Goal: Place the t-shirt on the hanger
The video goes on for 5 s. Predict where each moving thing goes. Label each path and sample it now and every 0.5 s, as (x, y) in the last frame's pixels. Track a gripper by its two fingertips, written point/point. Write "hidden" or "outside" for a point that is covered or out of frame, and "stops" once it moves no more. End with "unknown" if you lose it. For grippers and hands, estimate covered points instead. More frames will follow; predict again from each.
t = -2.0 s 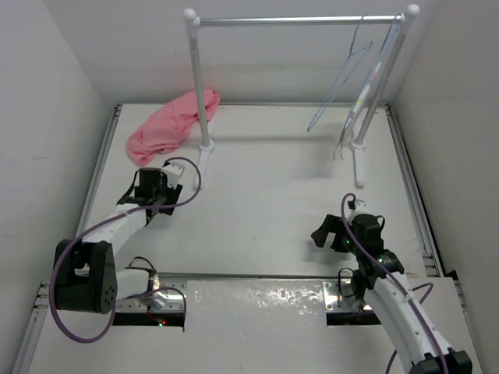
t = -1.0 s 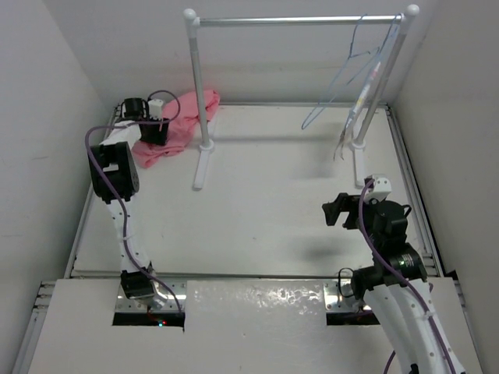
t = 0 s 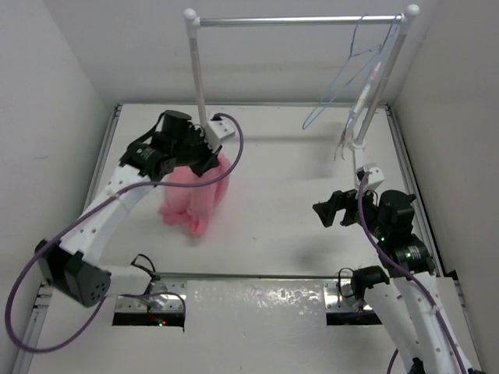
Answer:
pink t-shirt: (195, 191) (228, 208) (228, 207) (228, 207) (229, 207) (230, 207) (231, 207) (235, 209) (244, 212) (248, 224) (248, 223)
robot's left gripper: (218, 162)/(220, 164) (257, 162)/(265, 172) (206, 169)/(215, 178) (203, 177)/(212, 187) (216, 179)/(223, 190) (244, 180)/(247, 195) (250, 189)/(251, 198) (244, 182)/(245, 184) (233, 146)/(234, 149) (235, 192)/(236, 195) (232, 179)/(235, 184)
robot's right gripper: (314, 205)/(338, 197) (309, 207)/(333, 202) (270, 235)/(286, 228) (250, 231)/(261, 227) (260, 229)/(260, 229) (269, 224)/(270, 224) (271, 219)/(271, 219) (277, 202)/(277, 202) (273, 175)/(273, 175) (279, 204)/(279, 204) (274, 199)/(286, 193)

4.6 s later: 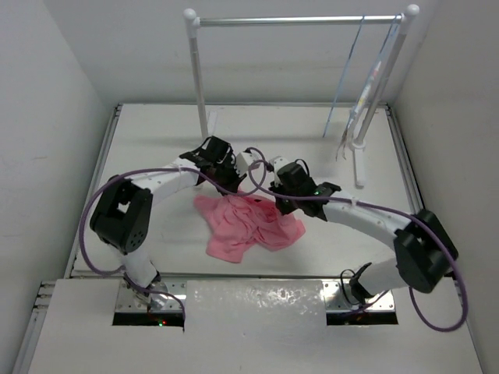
pink t-shirt: (248, 224) (248, 223) (248, 222) (248, 222) (248, 222) (248, 222) (248, 222) (248, 222) (248, 222) (249, 220) (255, 200)
blue wire hanger: (346, 73) (346, 73) (346, 73) (346, 73) (346, 73) (344, 74) (334, 75) (322, 84) (303, 145) (314, 162) (321, 166)
robot's left gripper: (235, 189)/(237, 192) (231, 176)/(234, 181) (222, 172)/(226, 177) (216, 172)/(221, 177) (216, 173)/(221, 179) (216, 172)/(221, 178) (215, 169)/(220, 174) (216, 170)/(221, 175) (237, 183)/(244, 192) (245, 208)/(246, 209) (264, 131)/(265, 133)
robot's right gripper: (277, 205)/(278, 205) (269, 202)/(286, 192) (265, 171)/(291, 153) (314, 85)/(350, 79) (334, 72)/(356, 70) (340, 84)/(344, 84) (336, 85)/(336, 85) (325, 93)/(325, 93) (306, 153)/(306, 153) (314, 168)/(315, 168) (324, 173)/(324, 173)

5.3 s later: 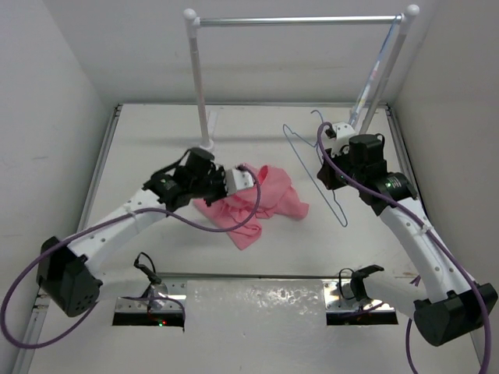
pink t-shirt: (252, 202) (251, 202) (251, 203) (248, 201) (247, 201) (247, 200) (247, 200) (247, 200) (243, 200) (241, 203) (242, 206)
blue wire hanger: (318, 168) (309, 178) (308, 186) (302, 202) (295, 206) (281, 200) (287, 195) (278, 195) (268, 191) (261, 197) (263, 202)
robot's left gripper: (228, 189)/(228, 191) (208, 200)/(212, 211) (224, 201)/(227, 207) (222, 185)/(223, 187) (235, 169)/(236, 170) (236, 169)/(237, 170) (230, 165)/(232, 166) (236, 165)/(237, 166) (248, 171)/(249, 172) (254, 181)/(255, 184) (224, 169)/(230, 180)
robot's right gripper: (318, 174)/(319, 174) (308, 186)/(308, 186) (309, 192)/(309, 192) (307, 212)/(307, 212) (300, 212)/(300, 212) (288, 205)/(288, 204) (296, 200)/(296, 200) (285, 203)/(285, 202) (277, 202)/(277, 202) (273, 208)/(273, 208) (271, 212)/(271, 211)

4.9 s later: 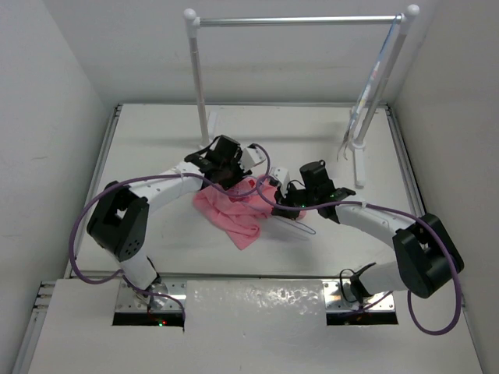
robot's left gripper: (228, 171)/(234, 181) (221, 158)/(231, 173) (219, 163)/(230, 176) (229, 169)/(239, 182) (230, 172)/(238, 183) (215, 167)/(222, 180) (205, 168)/(214, 182) (196, 159)/(206, 172) (194, 167)/(203, 179) (205, 178)/(210, 189) (217, 181)/(220, 195)
robot's right gripper: (271, 212)/(271, 211) (269, 207)/(269, 207) (268, 207)/(268, 207) (268, 205)/(268, 205) (268, 203)/(268, 203) (265, 199)/(265, 199) (265, 203)/(265, 203) stops

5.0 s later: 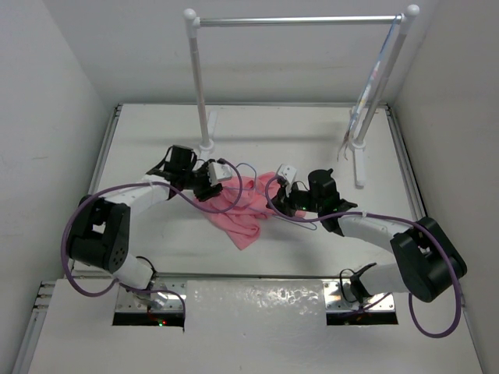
pink t-shirt: (242, 206) (242, 206) (242, 206) (242, 206) (237, 208) (230, 204) (227, 203) (227, 203) (232, 205) stops
blue wire hanger: (261, 201) (261, 201) (260, 199) (254, 194) (243, 182) (231, 166) (225, 160) (224, 160) (228, 165) (229, 173) (224, 164)
robot's left gripper: (217, 181)/(220, 194) (219, 179)/(221, 193) (227, 188)/(228, 194) (236, 187)/(236, 193) (229, 180)/(230, 182) (211, 163)/(213, 165) (209, 163)/(210, 164) (208, 164)/(209, 165) (206, 164)/(207, 165) (207, 179)/(208, 180) (205, 170)/(207, 171)
robot's right gripper: (266, 204)/(266, 204) (266, 206)/(266, 205) (264, 203)/(264, 203) (260, 197)/(260, 197) (254, 190)/(263, 178) (266, 168)/(281, 159) (240, 191)/(246, 188) (236, 184)/(243, 182) (258, 187)/(258, 187) (289, 182)/(289, 182) (242, 181)/(251, 178)

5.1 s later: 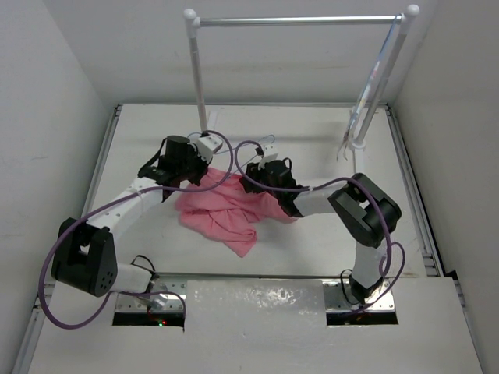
pink t-shirt: (231, 206) (232, 206) (242, 208) (247, 208) (248, 209) (247, 215) (246, 218) (251, 217) (273, 211) (289, 196) (301, 178)
blue wire hanger: (224, 162) (224, 161) (232, 175) (238, 183) (245, 188) (248, 191) (252, 191) (266, 185) (296, 173) (312, 150) (324, 124)
robot's left gripper: (206, 169)/(207, 170) (206, 168)/(208, 169) (213, 181)/(214, 182) (209, 177)/(210, 179) (222, 183)/(223, 185) (231, 185)/(232, 187) (234, 185)/(235, 187) (239, 173)/(240, 175) (213, 152)/(224, 172) (222, 160)/(236, 178) (252, 192)/(258, 198)
robot's right gripper: (241, 179)/(250, 176) (251, 181)/(251, 181) (290, 181)/(290, 181) (296, 173)/(296, 173) (278, 164)/(279, 164) (265, 187)/(277, 173) (253, 192)/(257, 185) (269, 183)/(269, 182) (303, 175)/(303, 175) (314, 147)/(315, 147) (321, 132)/(321, 132)

